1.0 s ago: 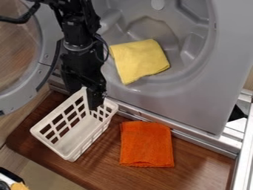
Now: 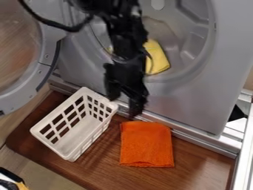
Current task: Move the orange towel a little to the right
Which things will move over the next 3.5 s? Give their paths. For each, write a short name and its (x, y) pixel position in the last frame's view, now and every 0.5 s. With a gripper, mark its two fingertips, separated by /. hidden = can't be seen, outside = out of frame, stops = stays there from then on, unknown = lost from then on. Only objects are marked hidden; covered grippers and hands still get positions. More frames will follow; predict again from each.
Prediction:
orange towel: (147, 144) (147, 144) (147, 144) (147, 144) (157, 149) (172, 157) (180, 161) (179, 162)
black robot gripper: (112, 100)/(132, 117) (127, 117)/(146, 134) (131, 132)/(149, 150) (132, 140)/(150, 158) (142, 146)/(161, 165) (157, 152)/(177, 172) (164, 152)/(183, 173) (160, 144)/(180, 167)

